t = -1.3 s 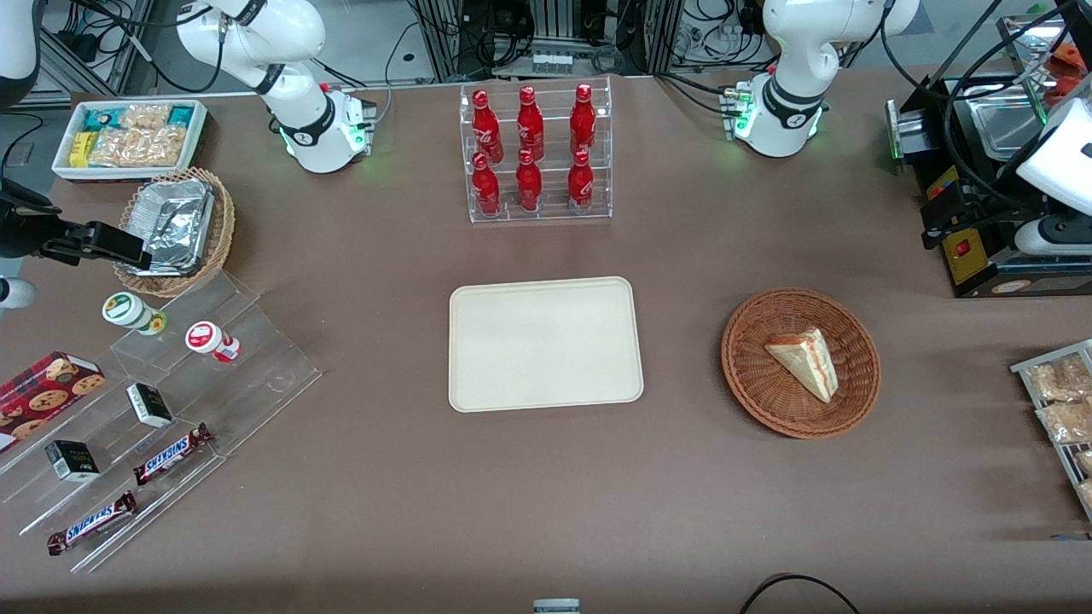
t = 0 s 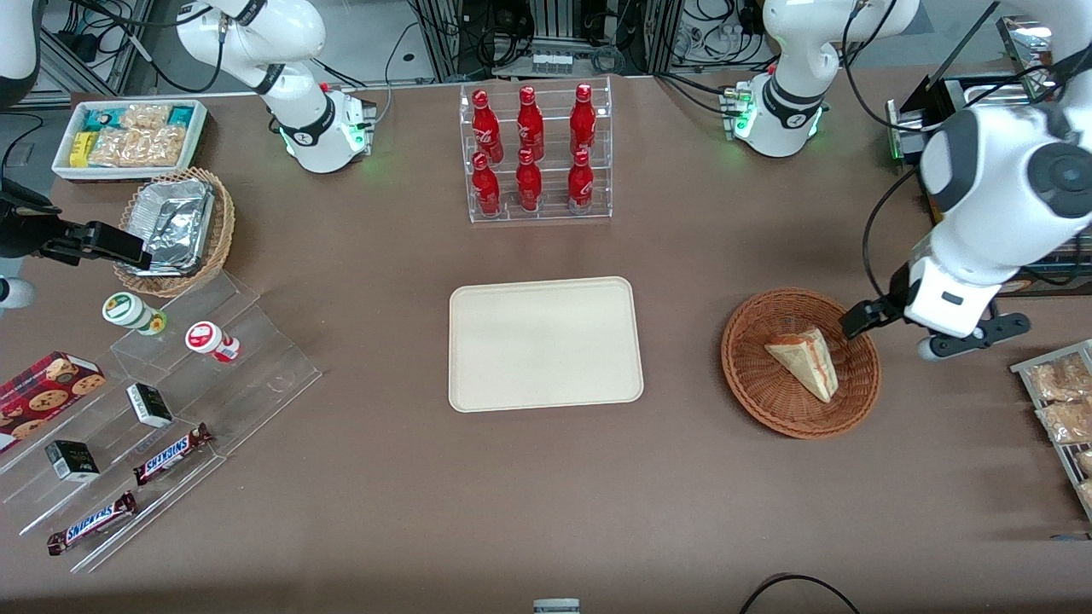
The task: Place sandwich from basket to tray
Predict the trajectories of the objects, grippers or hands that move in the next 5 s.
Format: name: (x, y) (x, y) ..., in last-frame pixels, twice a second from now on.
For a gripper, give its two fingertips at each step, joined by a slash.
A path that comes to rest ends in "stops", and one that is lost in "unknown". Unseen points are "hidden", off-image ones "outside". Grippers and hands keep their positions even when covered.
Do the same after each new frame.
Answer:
triangular sandwich: (807, 362) (807, 362) (807, 362) (807, 362) (807, 362) (782, 362) (739, 363) (661, 356) (569, 356) (545, 358) (539, 355)
gripper: (849, 335)/(902, 319) (820, 347)/(860, 323) (806, 344)/(843, 322) (798, 356)/(832, 332) (796, 357)/(825, 336) (802, 362)/(812, 355) (789, 350)/(796, 346) (649, 325)/(658, 323) (554, 328)/(562, 328) (540, 340)/(547, 340) (533, 335)/(540, 335)

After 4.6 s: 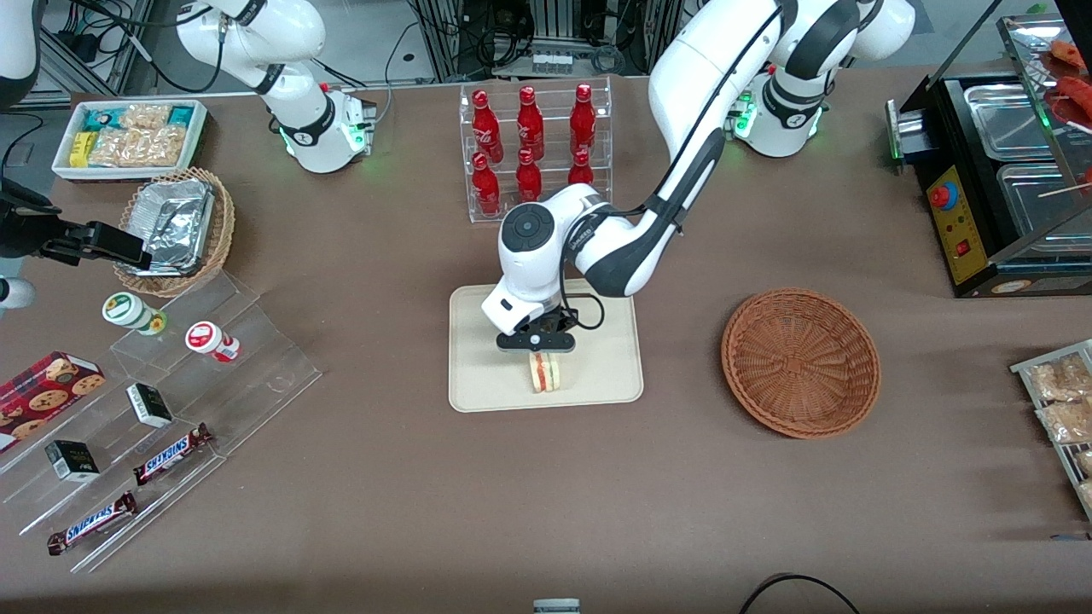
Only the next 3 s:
gripper: (539, 338)/(546, 338) (529, 335)/(543, 335) (522, 336)/(570, 332) (584, 335)/(638, 318) (689, 312)/(750, 294) (811, 275)/(880, 266) (899, 250)/(971, 247)

